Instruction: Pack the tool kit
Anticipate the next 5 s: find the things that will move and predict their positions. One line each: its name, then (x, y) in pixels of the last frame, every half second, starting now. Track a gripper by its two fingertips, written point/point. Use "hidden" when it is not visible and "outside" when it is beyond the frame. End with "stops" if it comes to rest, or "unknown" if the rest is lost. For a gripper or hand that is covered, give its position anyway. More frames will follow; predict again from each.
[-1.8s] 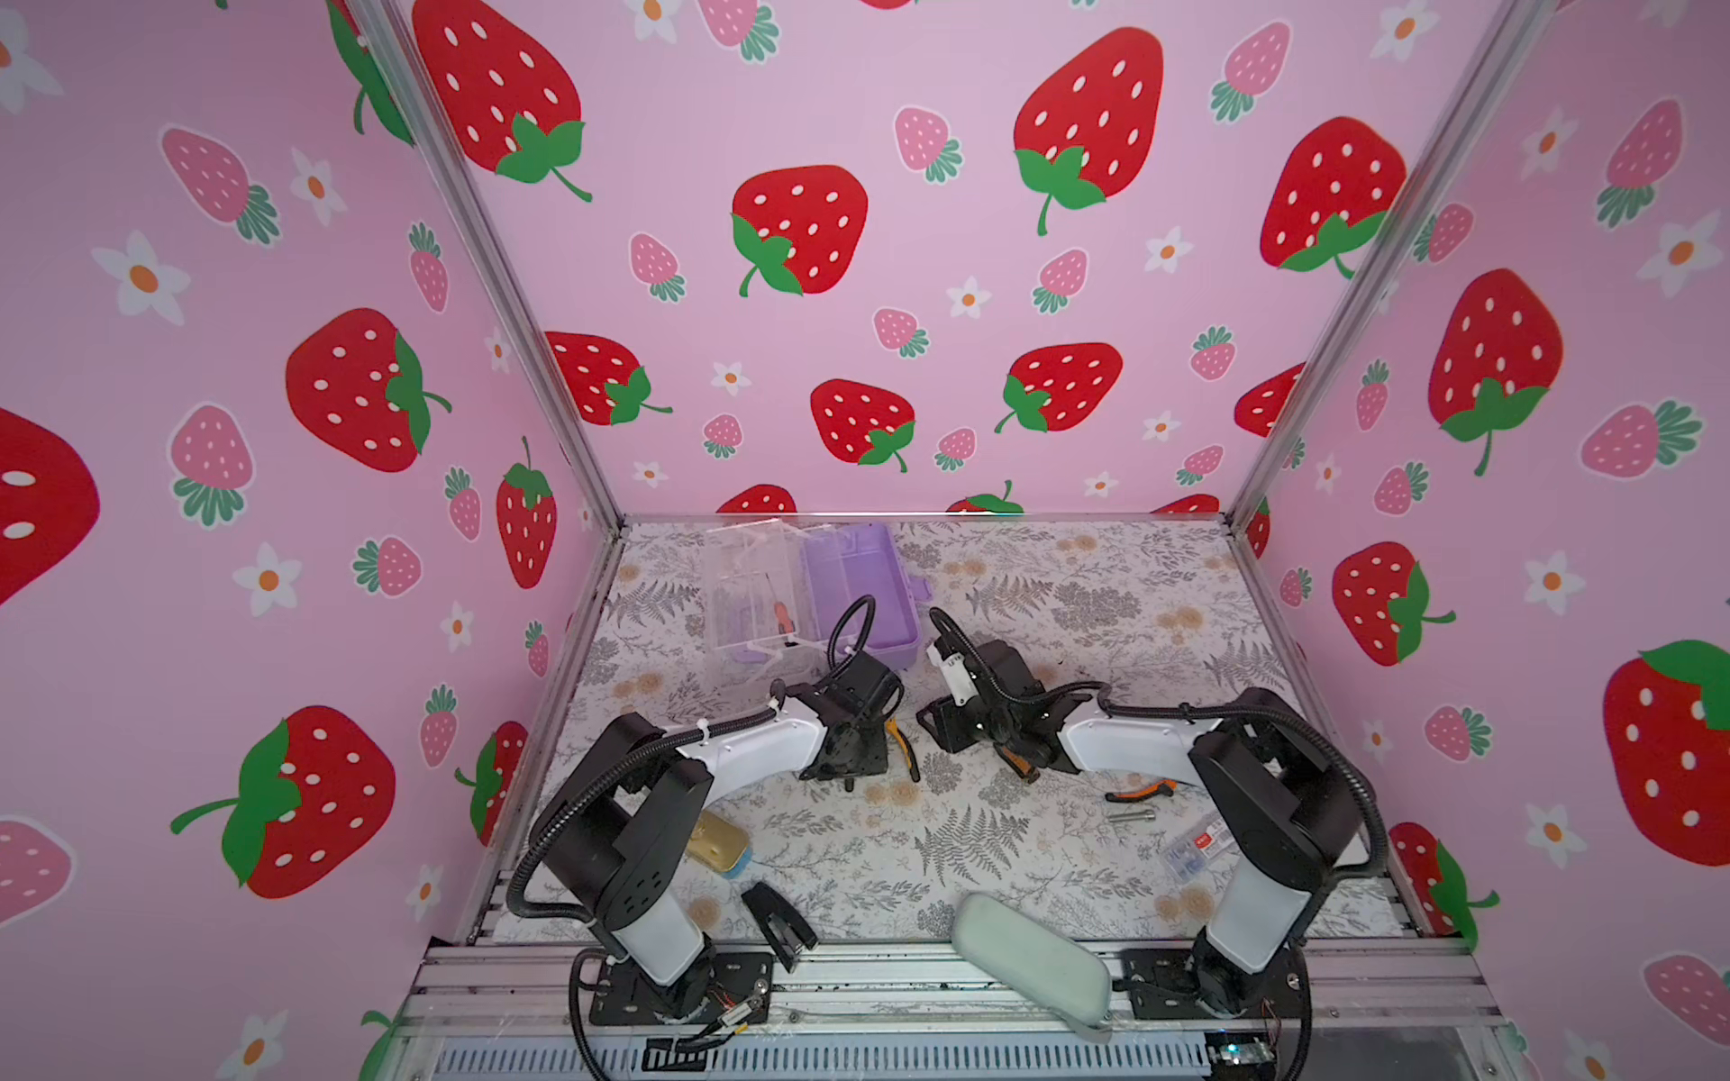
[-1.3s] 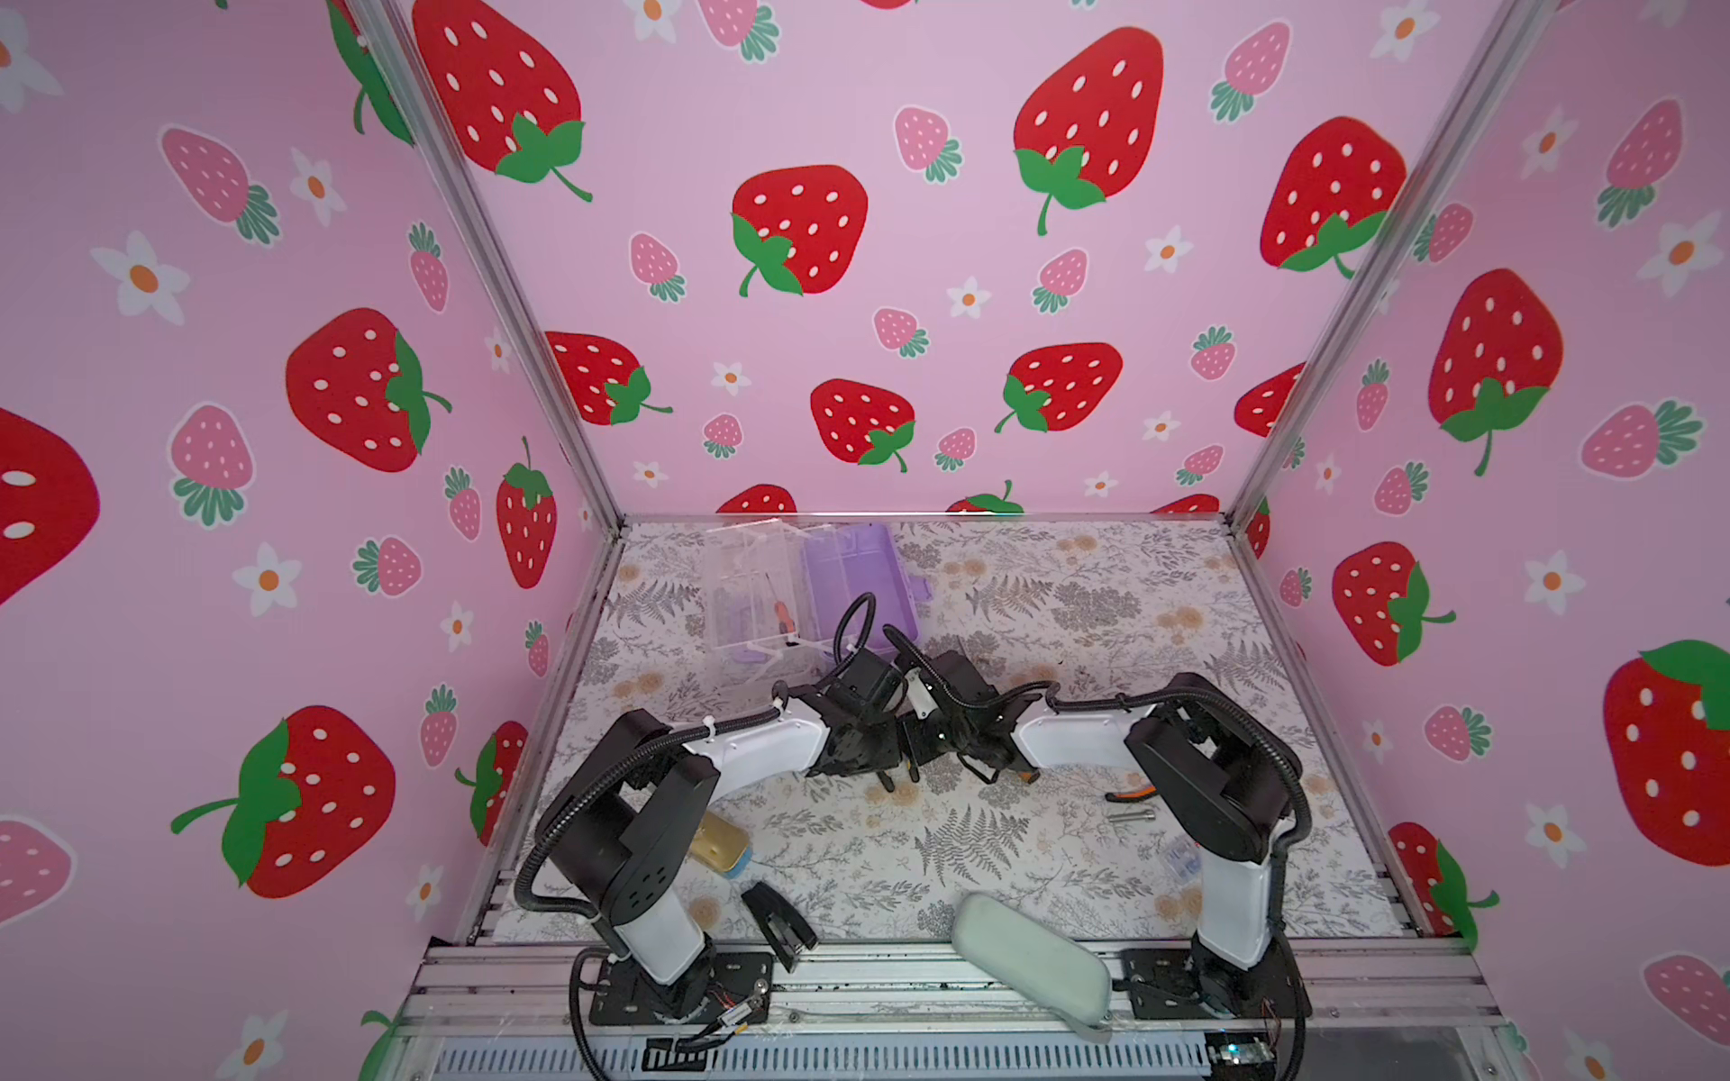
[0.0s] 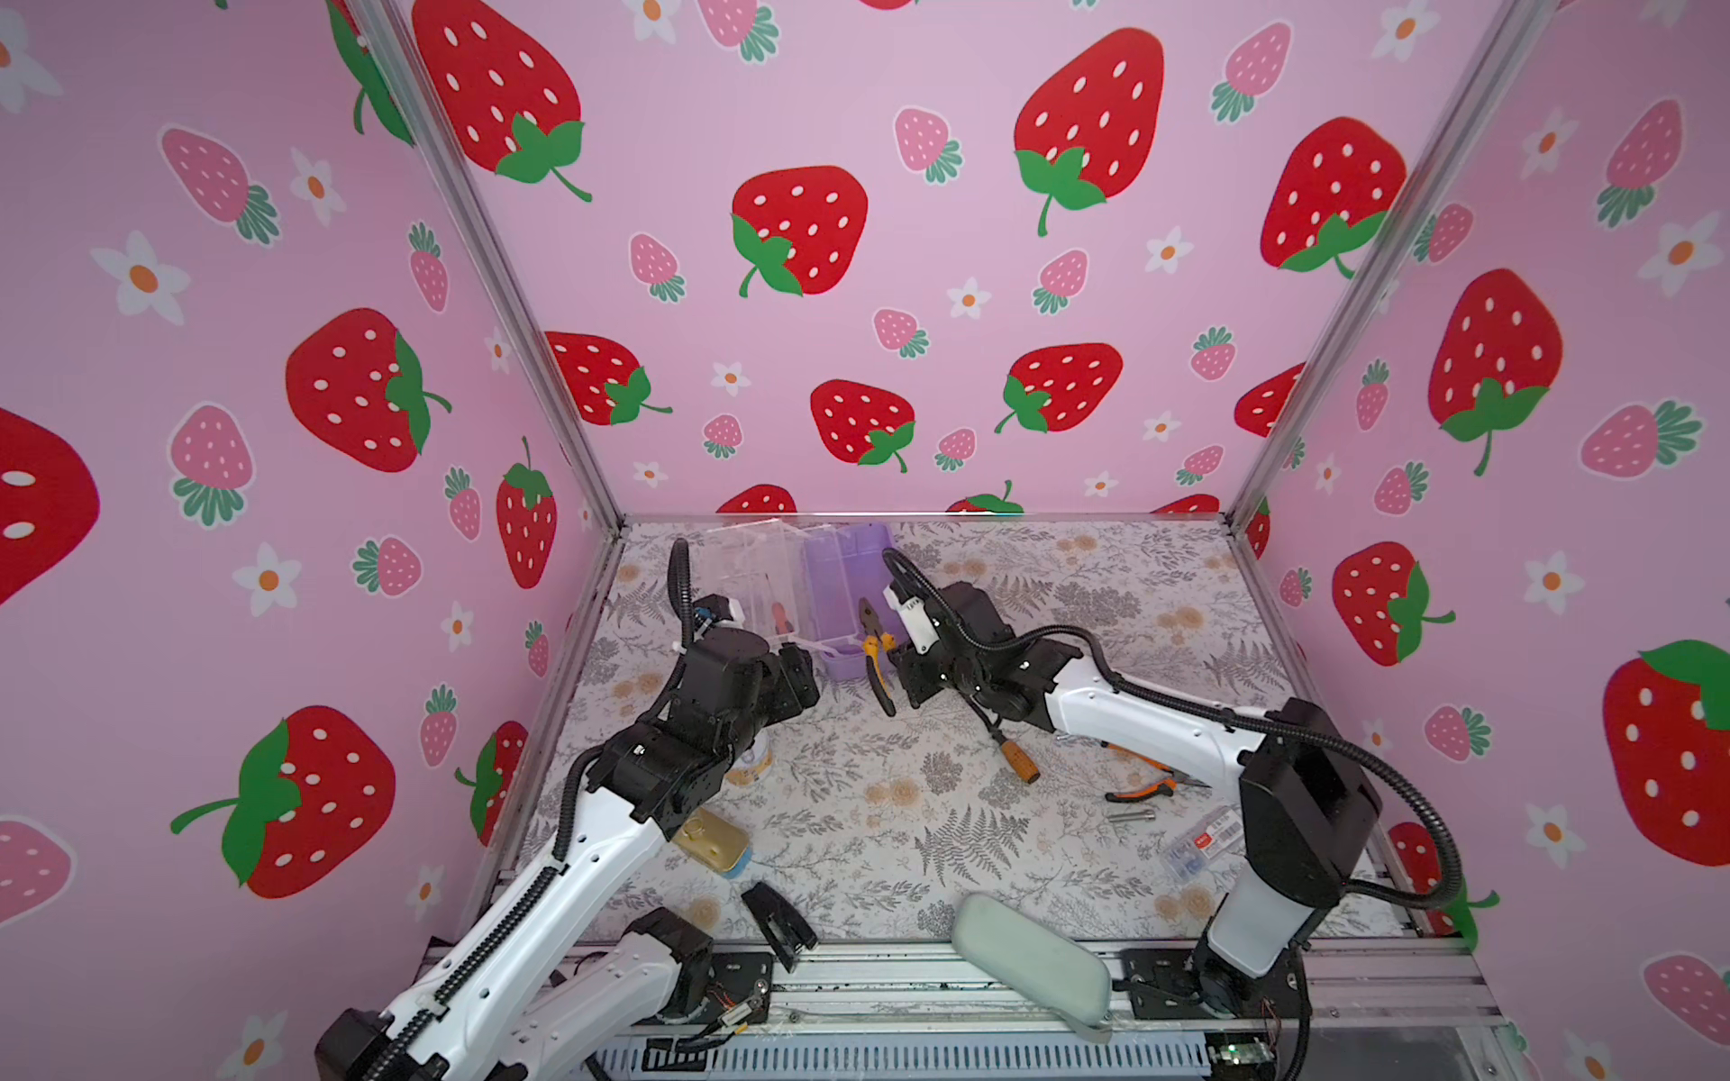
orange and black pliers: (878, 657) (884, 584) (854, 603) (836, 620) stops
orange-handled screwdriver: (998, 735) (998, 735) (998, 735) (998, 735) (998, 735) (998, 735) (998, 735) (965, 712) (924, 682) (875, 634) (819, 574)
robot's left gripper: (753, 677)/(807, 657) (744, 695)/(796, 672) (736, 705)/(786, 680) (740, 713)/(789, 687) (746, 718)/(794, 691) (777, 732)/(825, 710) (765, 698)/(815, 677) (764, 699)/(814, 678) (766, 685)/(799, 671) (750, 687)/(782, 673) (733, 702)/(765, 687)
robot's right gripper: (892, 652)/(899, 649) (892, 576)/(899, 573) (859, 595)/(866, 593) (837, 611)/(846, 607) (846, 608)/(858, 603) (937, 620)/(974, 606) (977, 723)/(1012, 709) (977, 733)/(983, 730) (940, 739)/(946, 736) (853, 605)/(858, 603) (807, 563)/(812, 564)

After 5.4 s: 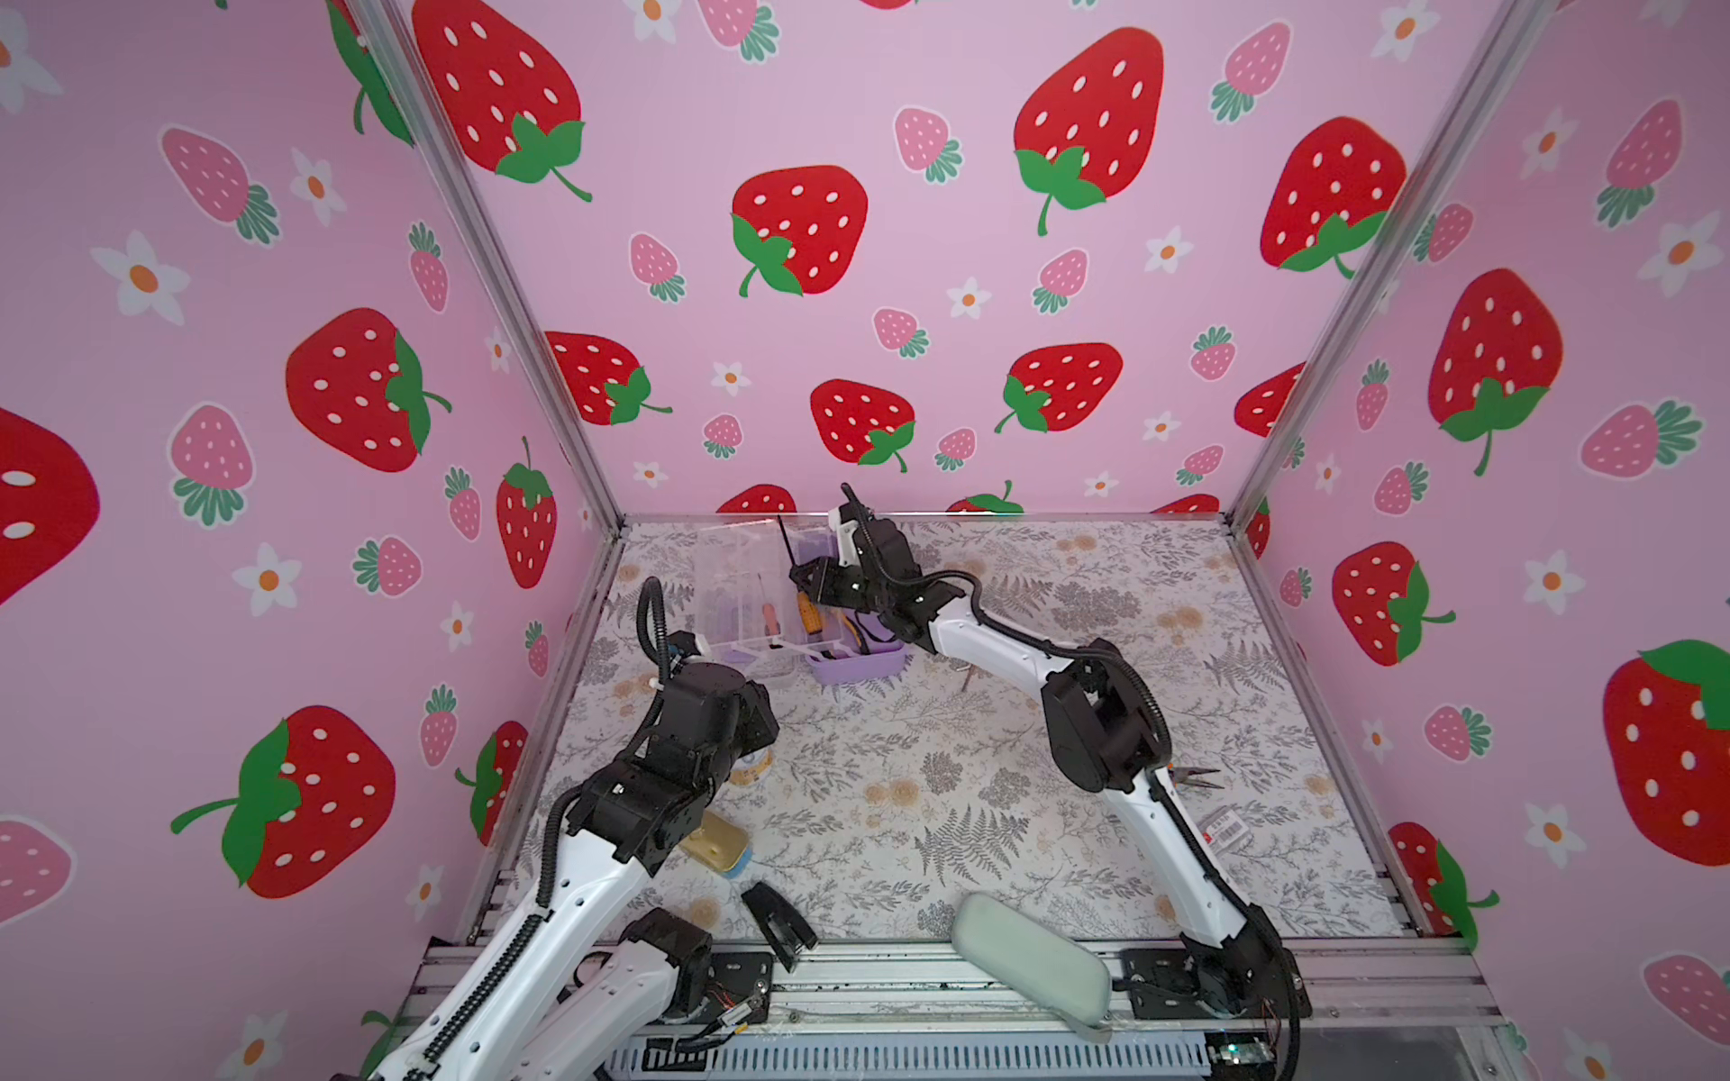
orange long-nose pliers: (1157, 773) (1157, 773) (1157, 773) hidden (1160, 778) (1164, 786) (1162, 775) (1162, 773) hidden (1149, 716) (1111, 685)
metal bolt: (1130, 816) (1130, 816) (1130, 816) hidden (1133, 825) (1134, 852) (1108, 891) (1068, 910) (1046, 905) stops
silver hex key: hidden hidden (1065, 719) hidden (1065, 719) (1065, 719) (1059, 720) (1032, 724) stops
robot's left gripper: (729, 706)/(763, 690) (728, 710)/(764, 693) (749, 721)/(786, 706) (893, 697)/(928, 697) (1008, 690)/(1041, 698) (1006, 701)/(1038, 710) (968, 706)/(1000, 712) (943, 704)/(975, 708) (953, 707)/(984, 710) (946, 713)/(977, 716) (939, 708)/(971, 710)
robot's right gripper: (791, 575)/(797, 576) (797, 592)/(812, 595) (909, 581)/(933, 578) (1066, 675)/(1091, 677) (1121, 740)/(1154, 756) (1124, 749)/(1152, 768) (1107, 727)/(1123, 735) (1041, 725)/(1050, 727) (1118, 763)/(1165, 787) (1120, 750)/(1144, 763) (1129, 728)/(1129, 728)

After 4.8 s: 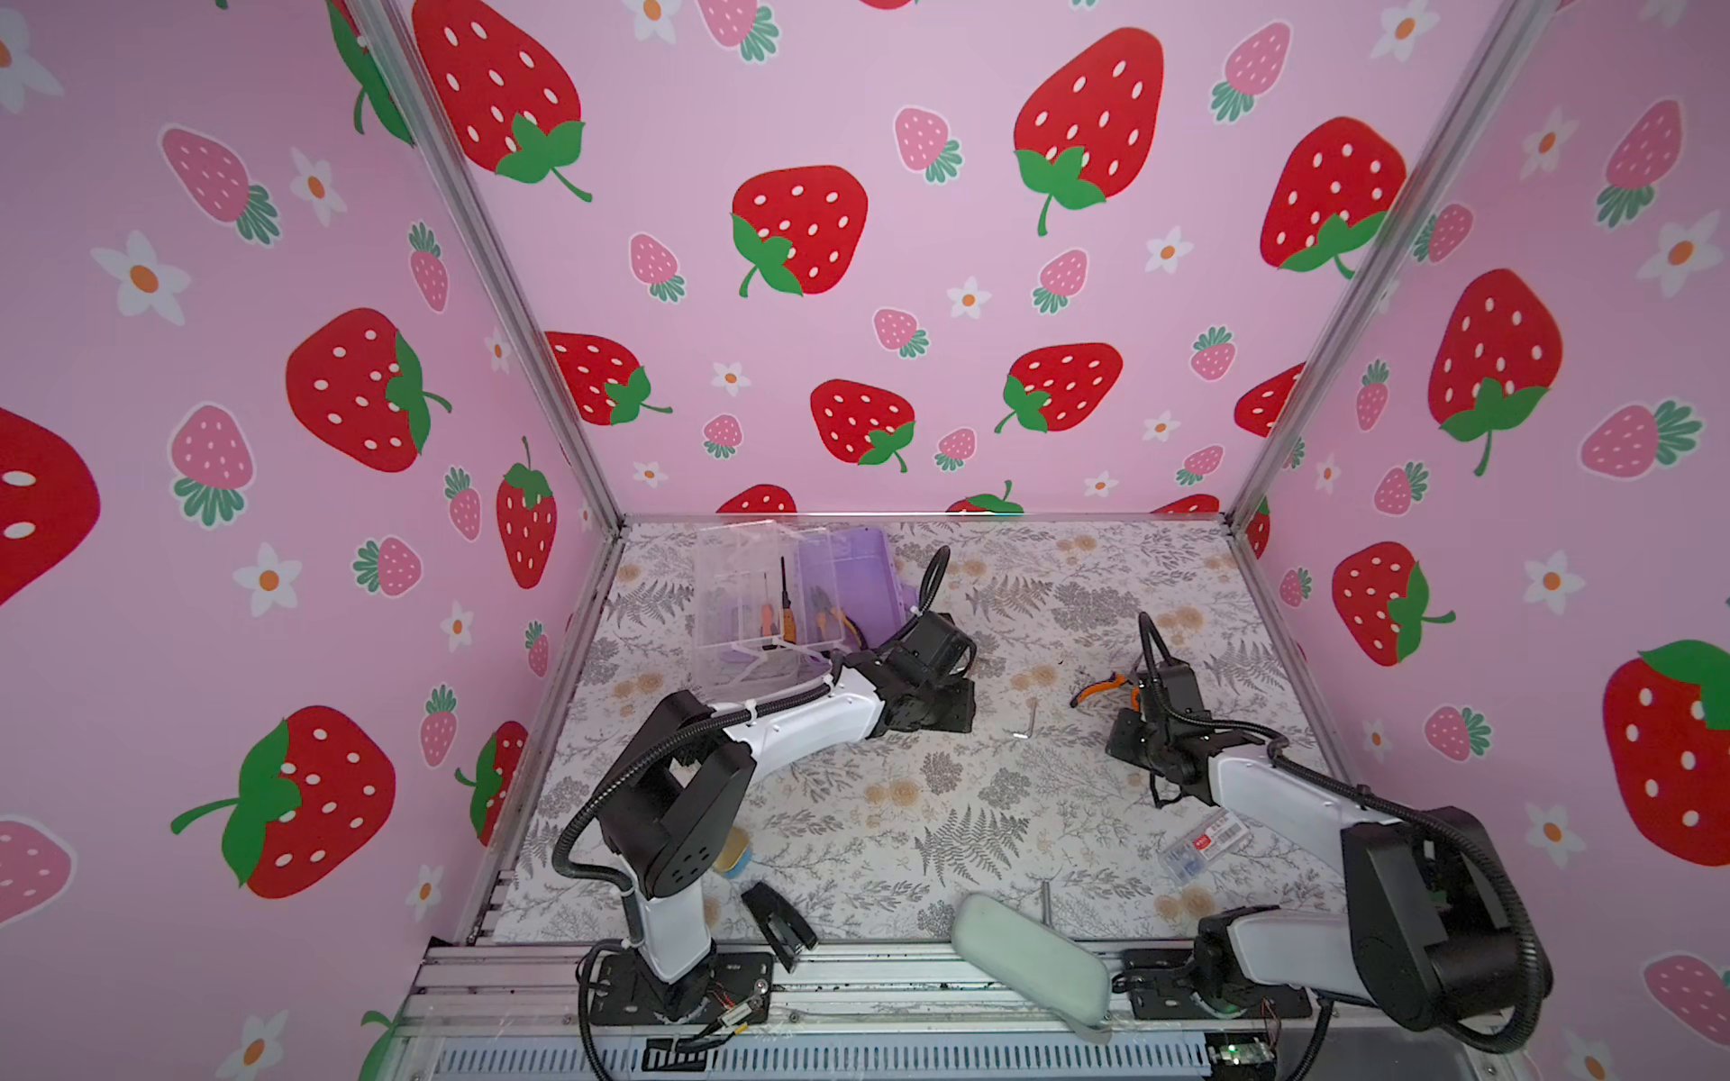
orange long-nose pliers: (1111, 686) (1111, 684) (1111, 684) (1097, 672) (1059, 661) (1021, 649) (951, 597) (878, 578) (846, 576) (863, 586) (865, 586)
robot's left gripper: (943, 707)/(974, 710) (946, 698)/(978, 699) (959, 687)/(990, 688) (954, 695)/(985, 696) (978, 675)/(1006, 675) (988, 675)/(1006, 677) (914, 656)/(933, 656) (765, 696)/(793, 688) (714, 713)/(748, 701) (709, 724)/(745, 710) (758, 724)/(791, 715)
robot's right gripper: (1129, 730)/(1130, 730) (1115, 700)/(1115, 700) (1117, 724)/(1153, 736) (1119, 696)/(1122, 697) (1087, 662)/(1092, 662) (1024, 682)/(1030, 681) (962, 615)/(967, 614) (888, 595)/(893, 594) (862, 586)/(867, 585) (857, 583)/(875, 582) (901, 589)/(925, 585)

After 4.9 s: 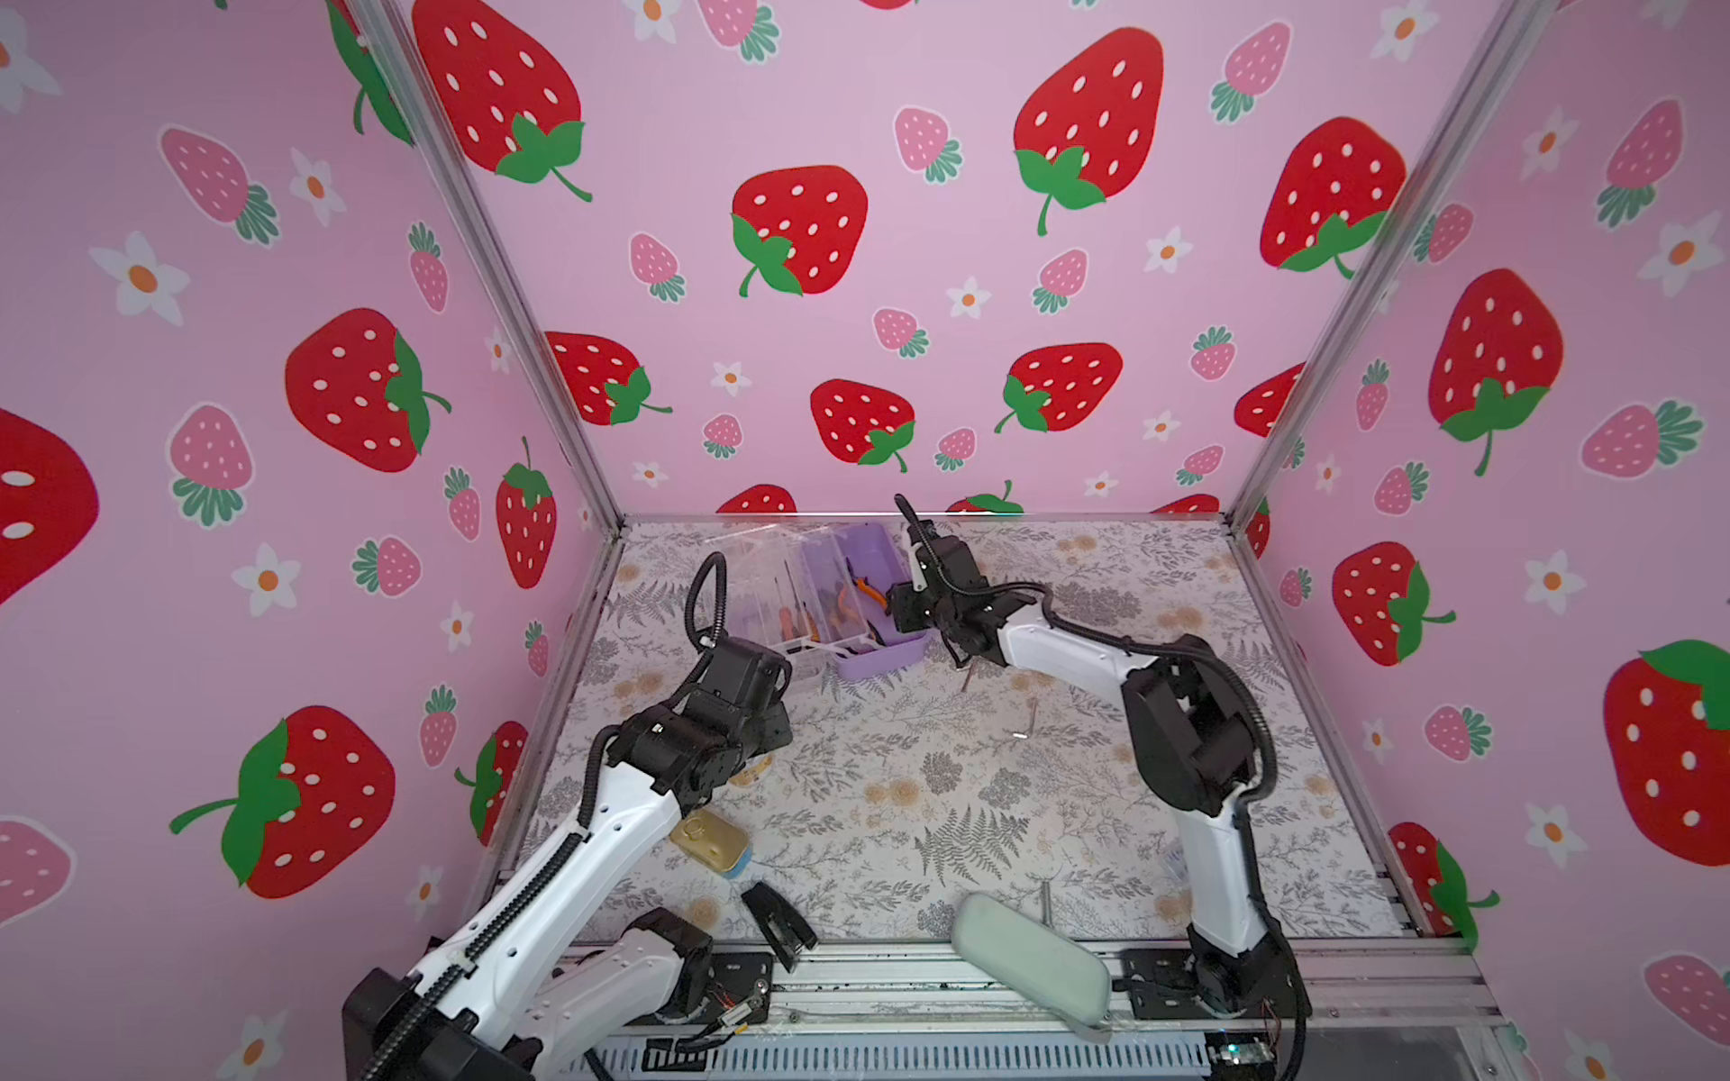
robot's left gripper: (742, 723)/(775, 711) (855, 735)/(889, 738) (947, 748)/(982, 759) (1005, 827)/(1045, 856) (1013, 865)/(1053, 898) (1034, 877)/(1051, 893) (1033, 869)/(1035, 871) (996, 775)/(1001, 777) (987, 840)/(1028, 866) (1001, 879)/(1045, 913) (1024, 897)/(1044, 911)
robot's right gripper: (888, 592)/(910, 590) (978, 643)/(1003, 642) (1044, 665)/(1068, 669) (1054, 684)/(1078, 687) (1064, 680)/(1087, 685) (1063, 684)/(1085, 689) (1061, 689)/(1082, 695) (1062, 687)/(1082, 692) (1078, 680)/(1101, 688) stops

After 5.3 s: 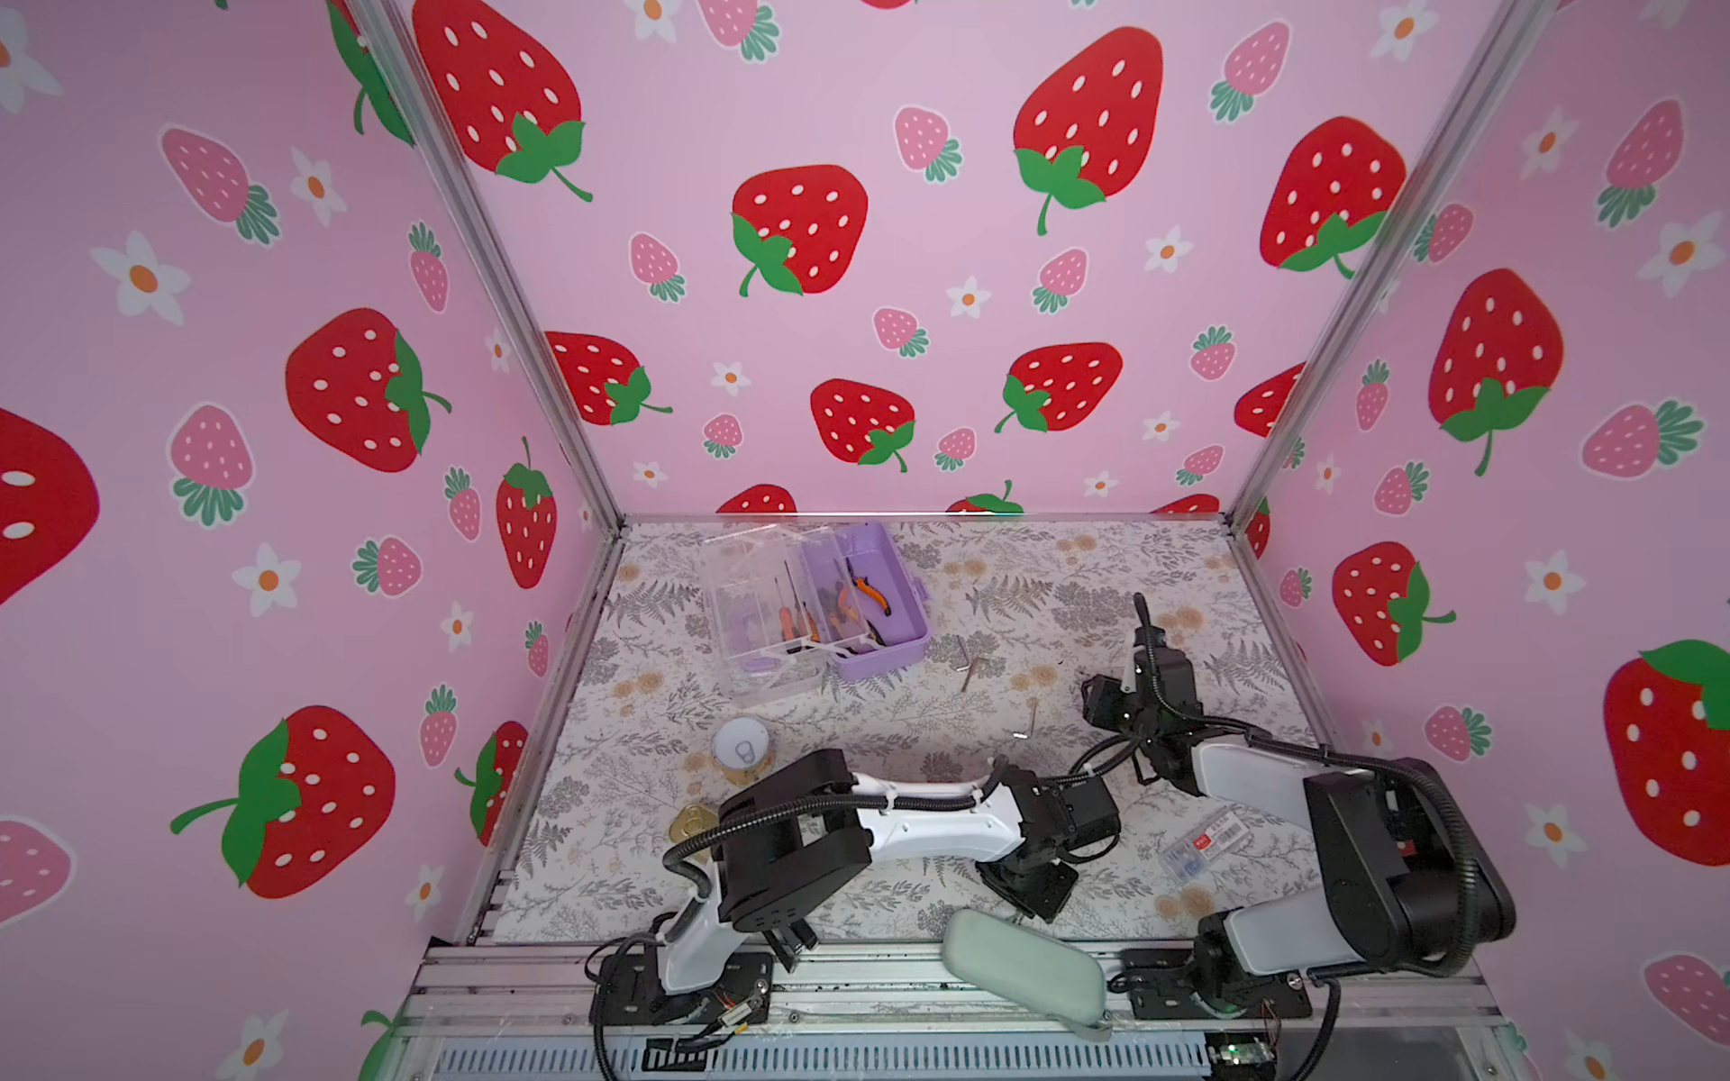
robot's left gripper: (1028, 903)/(1034, 908) (983, 830)/(988, 833) (886, 688)/(891, 688) (788, 584)/(793, 583) (777, 580)/(782, 579) (759, 587)/(792, 581) (904, 604)/(940, 612) (949, 669)/(984, 681) (968, 674)/(987, 680) (972, 676)/(974, 676) (965, 678)/(966, 678)
robot's right gripper: (1086, 679)/(1112, 688) (1086, 680)/(1112, 689) (1081, 681)/(1105, 690) (1051, 676)/(1075, 680) (999, 684)/(1026, 678) (1003, 681)/(1032, 675) (1020, 683)/(1047, 680) (1036, 683)/(1059, 685) (1020, 691)/(1041, 692) stops

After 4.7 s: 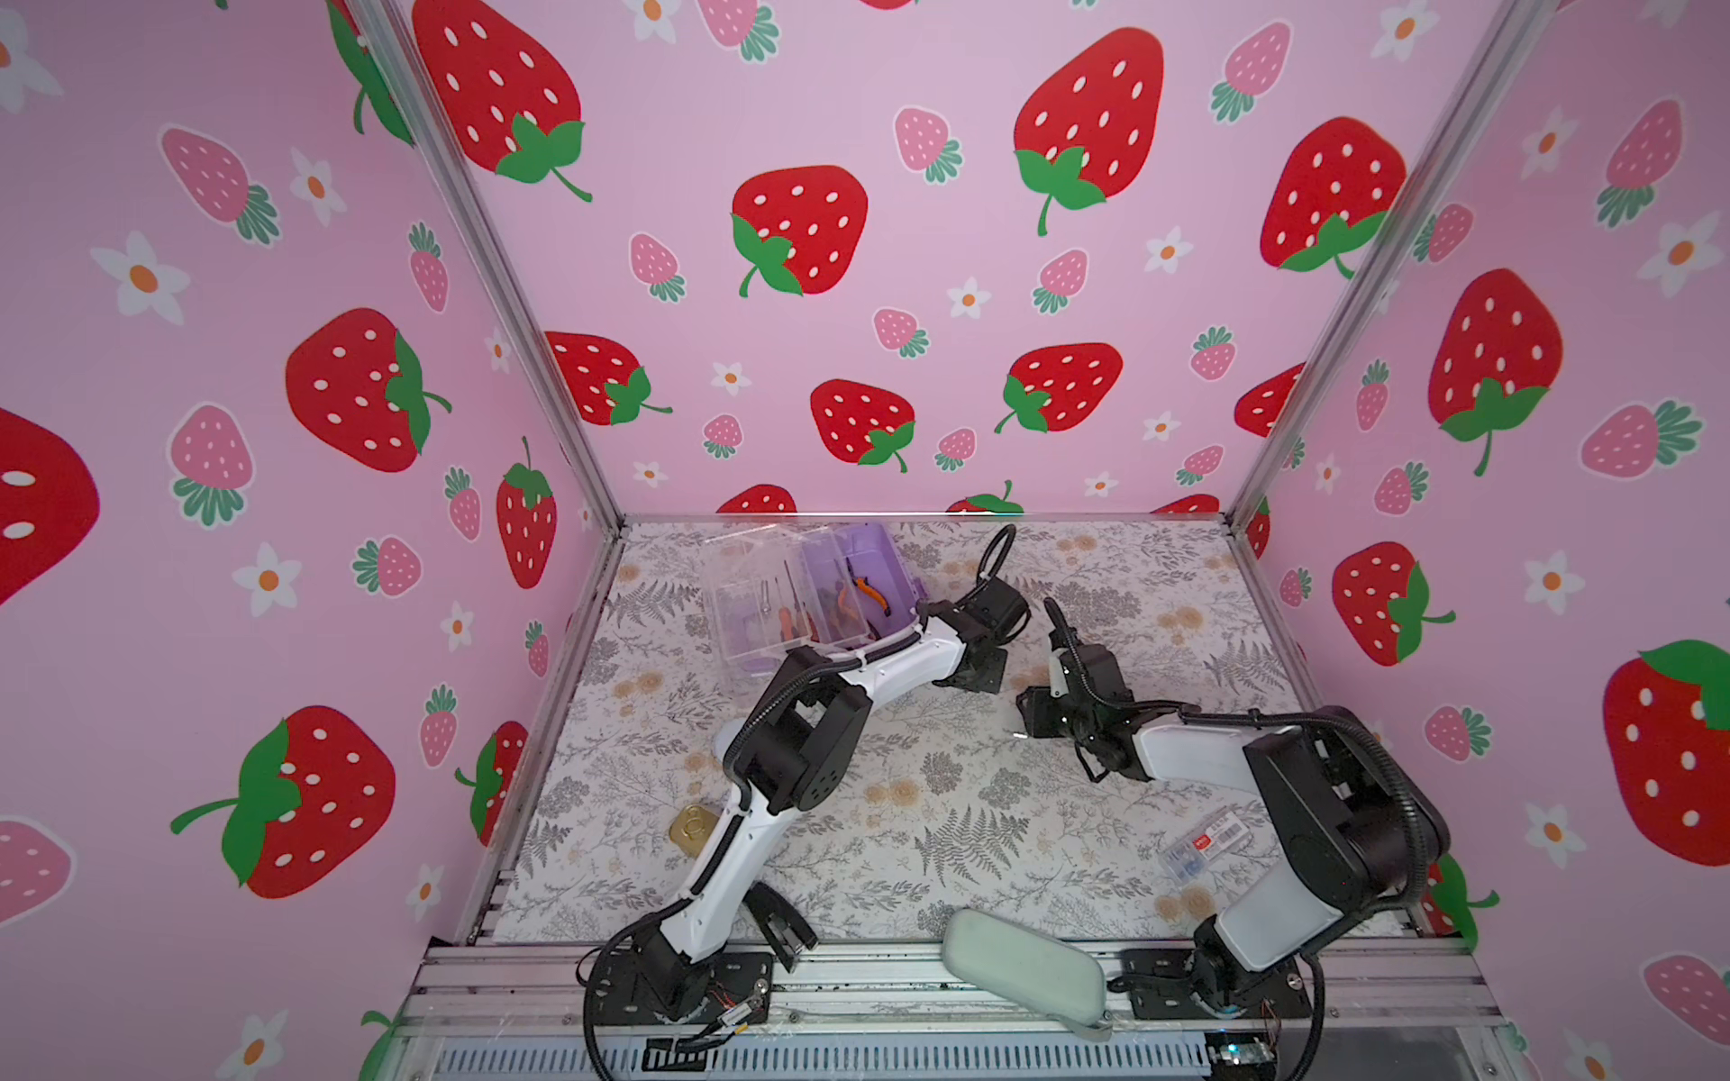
robot's left gripper: (973, 676)/(974, 677) (963, 658)/(964, 659) (927, 615)/(928, 615) (753, 606)/(754, 606) (749, 635)/(750, 635) (744, 608)/(762, 604) (746, 598)/(761, 596) (754, 591)/(759, 591) (731, 586)/(734, 585) (719, 586)/(731, 583) (718, 600)/(741, 592)

